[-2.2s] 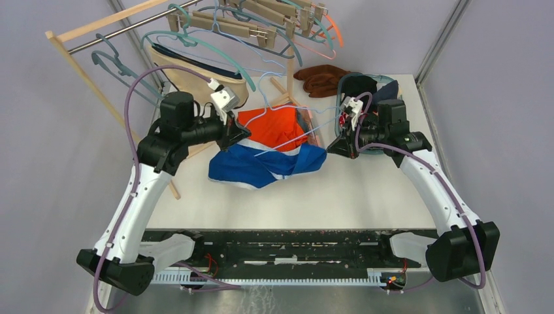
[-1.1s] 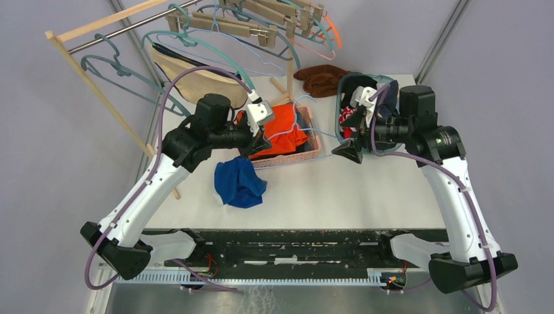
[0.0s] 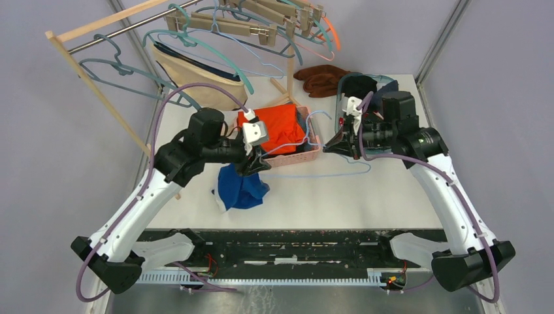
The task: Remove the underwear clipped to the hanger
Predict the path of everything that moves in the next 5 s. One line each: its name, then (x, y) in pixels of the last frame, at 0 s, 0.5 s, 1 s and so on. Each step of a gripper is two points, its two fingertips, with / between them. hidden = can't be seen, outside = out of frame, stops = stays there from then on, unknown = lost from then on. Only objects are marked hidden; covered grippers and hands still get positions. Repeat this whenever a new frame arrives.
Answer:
blue underwear with white trim: (240, 186) (260, 179) (261, 183) (264, 184) (240, 179) (273, 176) (295, 190) stops
light blue wire hanger: (313, 157) (324, 156) (331, 160) (336, 160) (346, 147) (358, 135) (354, 132) (334, 154) (319, 166) (301, 162) (267, 154)
robot's left gripper: (269, 156)/(272, 167) (241, 143)/(252, 172) (236, 165)/(243, 188) (241, 177)/(241, 177) (227, 160)/(227, 160) (261, 151)/(261, 151) (285, 160)/(287, 169) (268, 143)/(274, 167) (267, 161)/(269, 181) (270, 176)/(270, 179) (252, 172)/(252, 172)
robot's right gripper: (324, 148)/(324, 148) (335, 150)/(335, 150) (340, 155)/(340, 155) (347, 150)/(347, 150) (360, 142)/(360, 142) (373, 126)/(373, 126) (365, 128)/(365, 128) (342, 147)/(342, 147) (329, 158)/(329, 158) (328, 159)/(328, 159) (325, 166)/(329, 146)

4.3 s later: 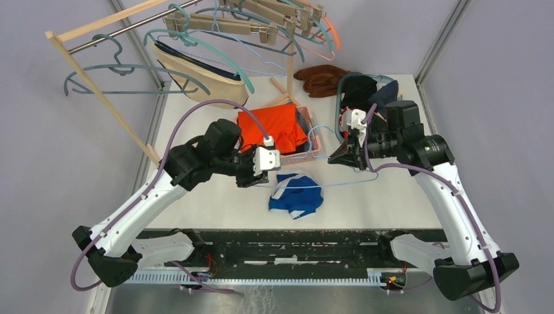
light blue wire hanger: (317, 167) (283, 158) (249, 149) (215, 142) (190, 134) (160, 125) (129, 113) (110, 97) (112, 94) (116, 102) (112, 103)
robot's left gripper: (268, 170)/(269, 182) (268, 175)/(268, 175) (221, 174)/(221, 174) (181, 180)/(181, 180) (166, 182)/(166, 182) (149, 181)/(149, 181) (133, 177)/(133, 177) (119, 160)/(119, 160) (120, 150)/(120, 150) (132, 170)/(132, 170) (122, 169)/(122, 169)
robot's right gripper: (328, 159)/(328, 159) (327, 163)/(328, 157) (325, 164)/(330, 143) (324, 159)/(330, 140) (322, 161)/(327, 142) (316, 172)/(318, 151) (314, 175)/(316, 152) (313, 176)/(315, 154) (313, 177)/(315, 154) stops

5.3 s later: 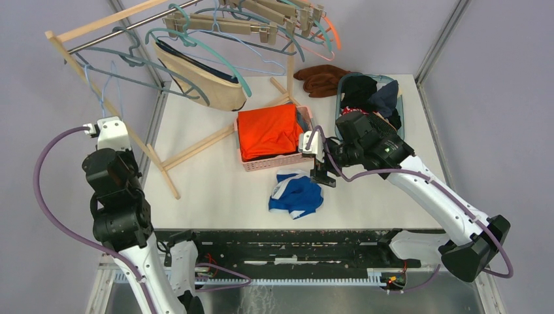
light blue wire hanger: (106, 94) (99, 82) (118, 104) (118, 106) (102, 86) (102, 70) (112, 70) (116, 71) (115, 69) (126, 87) (130, 92)
grey-blue plastic hanger: (140, 70) (136, 57) (169, 57) (169, 64) (176, 63) (174, 60) (177, 65) (177, 63) (177, 69) (173, 73) (169, 75)
robot's left gripper: (114, 158)/(114, 158) (114, 144)/(114, 144) (136, 168)/(136, 168) (134, 171)/(134, 171) (115, 149)/(115, 149) (113, 125)/(113, 125) (121, 122)/(121, 122) (122, 125)/(122, 125) (121, 123)/(121, 123) (105, 128)/(132, 125) (103, 116)/(142, 116)
robot's right gripper: (311, 181)/(312, 157) (311, 181)/(311, 158) (310, 183)/(310, 159) (308, 186)/(307, 162) (308, 186)/(307, 162) (308, 186)/(307, 163) (308, 188)/(306, 164) stops

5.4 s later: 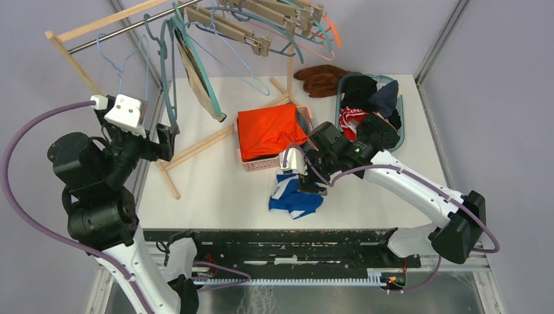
blue underwear with white trim: (296, 194) (296, 194) (296, 195) (300, 193) (323, 165) (364, 120) (374, 102) (364, 122) stops
robot's left gripper: (142, 112)/(176, 123) (176, 130)/(199, 144) (173, 150)/(198, 164) (174, 164)/(198, 175) (178, 160)/(201, 171) (181, 162)/(202, 174) (180, 162)/(202, 174) (181, 165)/(203, 177) (180, 163)/(203, 175) (179, 161)/(202, 173) (178, 160)/(201, 170)
robot's right gripper: (306, 192)/(305, 170) (302, 192)/(303, 170) (301, 194)/(304, 174) (302, 195)/(303, 194) (329, 158)/(329, 158) (380, 109)/(380, 109) (382, 95)/(382, 95) (366, 132)/(366, 131) (358, 132)/(374, 124) (339, 113)/(357, 98) (282, 109)/(295, 87)

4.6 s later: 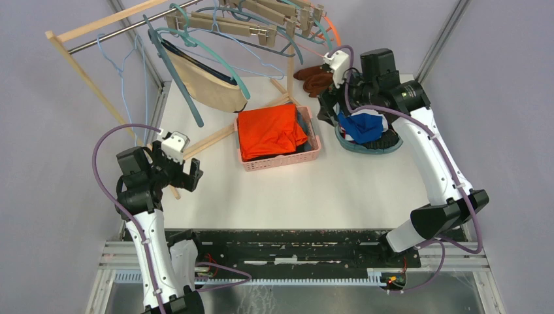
beige underwear with dark waistband: (203, 78) (203, 77) (203, 78) (201, 76) (201, 72) (204, 67) (199, 81) (195, 84) (191, 83) (188, 81) (185, 79)
teal plastic hanger: (203, 50) (203, 50) (203, 50) (198, 48) (197, 44) (203, 41) (197, 46) (193, 48) (190, 48) (188, 47) (185, 46)
robot's right gripper: (320, 115)/(336, 97) (265, 107)/(276, 85) (235, 102)/(243, 88) (227, 87)/(231, 81) (227, 78)/(229, 76) (231, 71)/(234, 68) (229, 78)/(231, 75) (224, 75)/(232, 65) (223, 72)/(225, 69) (219, 71)/(220, 69) (217, 73)/(218, 71)

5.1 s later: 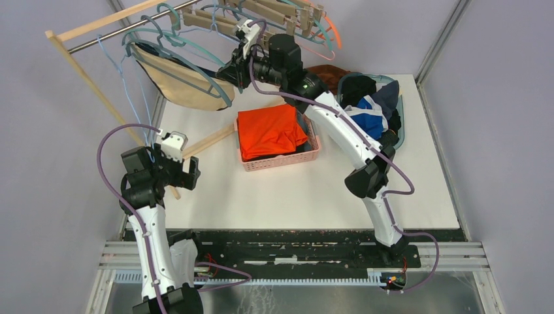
light blue wire hanger: (132, 89) (136, 89) (138, 88) (138, 87) (136, 87) (133, 88) (134, 88) (136, 85) (139, 86) (140, 95) (138, 105)
beige underwear with dark waistband: (184, 78) (192, 78) (198, 76) (204, 72) (206, 73) (202, 75) (203, 79) (222, 94) (248, 103) (262, 115) (268, 133)
teal plastic hanger: (184, 46) (192, 45) (198, 43) (205, 39) (208, 37) (205, 41) (205, 46) (222, 60) (245, 73) (256, 86) (261, 102)
grey-blue plastic hanger: (177, 65) (182, 68) (184, 68) (179, 70) (177, 70) (175, 69) (179, 70) (188, 64) (187, 65) (194, 80) (205, 94)
wooden clothes rack with hangers: (186, 78) (186, 78) (186, 78) (186, 78) (186, 78) (187, 80) (188, 82) (188, 82) (189, 83) (194, 90) (201, 98)
robot's left gripper: (175, 163)/(199, 172) (175, 163)/(199, 172) (175, 163)/(199, 172) (175, 163)/(199, 172) (175, 161)/(199, 170) (175, 160)/(198, 168) (174, 160)/(198, 168) (178, 161)/(201, 171) (181, 160)/(203, 171) (194, 157)/(211, 170) (200, 149)/(218, 163)
robot's right gripper: (218, 72)/(219, 70) (227, 71)/(228, 70) (232, 67)/(234, 66) (237, 68)/(238, 67) (240, 64)/(241, 63) (243, 71)/(243, 69) (242, 74)/(242, 72) (262, 89)/(263, 87) (280, 98)/(281, 97) (296, 117)/(297, 115) (293, 118)/(294, 116)

